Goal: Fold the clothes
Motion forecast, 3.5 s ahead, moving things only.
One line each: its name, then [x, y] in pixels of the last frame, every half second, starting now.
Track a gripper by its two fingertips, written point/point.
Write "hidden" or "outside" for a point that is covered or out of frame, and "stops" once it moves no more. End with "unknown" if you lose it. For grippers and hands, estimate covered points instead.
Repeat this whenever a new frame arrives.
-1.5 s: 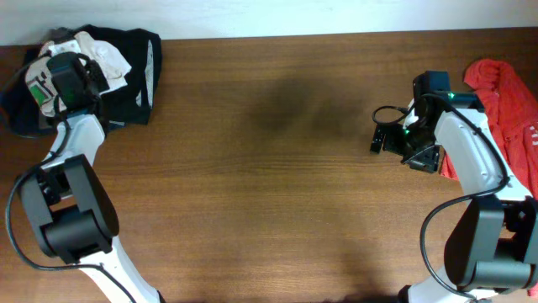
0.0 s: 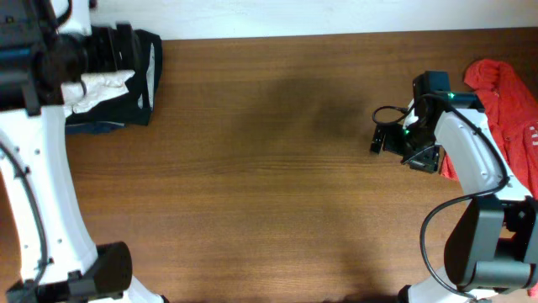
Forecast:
robot's left gripper: [81, 42]/[134, 40] [135, 195]/[183, 197] [156, 196]/[199, 206] [148, 191]/[191, 196] [140, 193]/[183, 194] stops
robot's right gripper: [373, 152]/[410, 166] [373, 152]/[410, 166] [373, 152]/[410, 166] [373, 152]/[410, 166] [373, 152]/[410, 166] [386, 138]/[432, 146] [377, 179]/[418, 176] [365, 188]/[406, 181]

